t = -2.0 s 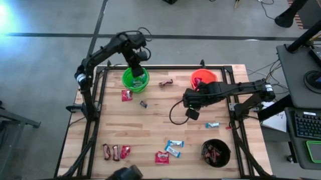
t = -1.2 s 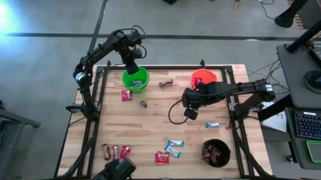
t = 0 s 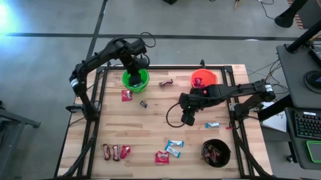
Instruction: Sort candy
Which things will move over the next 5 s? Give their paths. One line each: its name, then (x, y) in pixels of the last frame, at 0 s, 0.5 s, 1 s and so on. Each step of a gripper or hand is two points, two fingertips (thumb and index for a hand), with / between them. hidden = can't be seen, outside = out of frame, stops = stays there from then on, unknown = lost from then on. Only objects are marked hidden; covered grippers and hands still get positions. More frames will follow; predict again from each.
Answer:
hand on the right: outside outside outside outside outside outside outside outside outside (53, 16)/(57, 19) (7, 117)/(13, 121)
robot's left gripper: (139, 79)/(140, 82) (136, 83)/(136, 87) (135, 83)/(135, 87) (136, 86)/(135, 90) (136, 94)/(136, 98) stops
robot's right gripper: (183, 112)/(184, 107) (181, 124)/(182, 119) (179, 131)/(180, 127) (180, 137)/(181, 132) (179, 141)/(179, 137) (178, 141)/(178, 136) (178, 145)/(178, 140) (178, 146)/(178, 141) stops

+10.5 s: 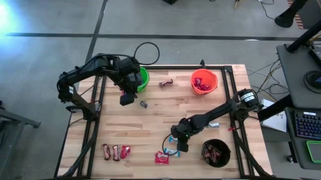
blue and white candy bar: (176, 140) (173, 137) (166, 123) (159, 108) (155, 96) (155, 96) (154, 96) (151, 94) (141, 84) (134, 73) (128, 67)
robot's left gripper: (137, 93)/(137, 97) (137, 93)/(137, 97) (141, 93)/(140, 98) (144, 92)/(144, 97) (149, 97)/(149, 101) (153, 97)/(153, 101) (154, 97)/(154, 98) (153, 98)/(153, 98) (141, 86)/(141, 86) (130, 71)/(130, 71) (126, 69)/(126, 69)
robot's right gripper: (179, 141)/(179, 141) (177, 140)/(177, 140) (167, 124)/(167, 124) (160, 105)/(160, 104) (159, 97)/(159, 97) (158, 97)/(158, 97) (157, 97)/(157, 96) (156, 98)/(157, 95) (156, 96)/(159, 89) (167, 100)/(170, 94) (170, 101)/(173, 96)

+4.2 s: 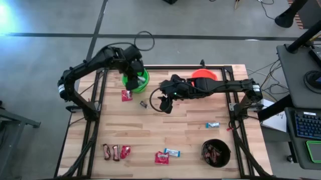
blue and white candy bar: (139, 78) (131, 70) (129, 68) (134, 74) (137, 82) hidden hidden hidden hidden hidden hidden
robot's left gripper: (139, 79)/(139, 79) (126, 69)/(127, 69) (127, 71)/(127, 72) (128, 72)/(129, 75) (132, 77)/(133, 81) (137, 91)/(137, 93) (135, 95)/(134, 96) (133, 101)/(133, 101) (136, 105)/(136, 106) stops
robot's right gripper: (159, 97)/(161, 91) (170, 101)/(173, 95) (170, 101)/(173, 96) (171, 101)/(173, 95) (169, 105)/(170, 100) (170, 115)/(171, 111) (170, 127)/(171, 124) (172, 140)/(173, 134) (174, 148)/(176, 143) (171, 152)/(172, 146) (174, 153)/(175, 147)

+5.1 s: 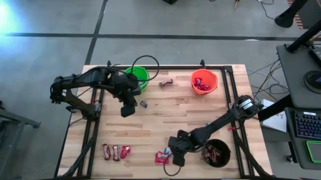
blue and white candy bar: (172, 152) (172, 152) (172, 152) (171, 151) (170, 150) (166, 143) (163, 135) (158, 127) (154, 120) (154, 120) (152, 114)
robot's left gripper: (137, 105)/(137, 106) (137, 105)/(137, 105) (137, 105)/(137, 105) (137, 105)/(137, 105) (138, 105)/(138, 105) (138, 105)/(138, 106) (144, 109)/(144, 109) (146, 109)/(145, 110) (146, 108)/(146, 112) (149, 110)/(148, 115) (151, 114)/(150, 119)
robot's right gripper: (173, 154)/(174, 148) (174, 156)/(175, 150) (174, 157)/(174, 150) (172, 159)/(172, 152) (174, 154)/(174, 152) (176, 151)/(176, 151) (168, 144)/(168, 144) (160, 128)/(160, 128) (159, 125)/(159, 125) (157, 123)/(157, 123) (157, 119)/(157, 119)

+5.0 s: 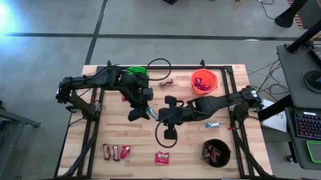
blue and white candy bar: (152, 114) (152, 114) (151, 113) (148, 105) (141, 90) (132, 73) (132, 72) (135, 79) (136, 81) stops
robot's left gripper: (151, 114)/(150, 119) (152, 113)/(151, 117) (152, 115)/(152, 115) (149, 109)/(149, 109) (140, 95)/(140, 95) (131, 73)/(131, 73) (128, 70)/(129, 71) (128, 70)/(129, 72) (128, 71)/(129, 74) (125, 69)/(126, 72) (125, 69)/(126, 72)
robot's right gripper: (157, 119)/(157, 119) (156, 118)/(156, 118) (156, 118)/(156, 118) (156, 117)/(156, 113) (160, 111)/(161, 105) (162, 109)/(163, 104) (162, 109)/(164, 103) (162, 109)/(164, 102) (155, 103)/(157, 97) (145, 101)/(147, 95) (142, 99)/(144, 93)

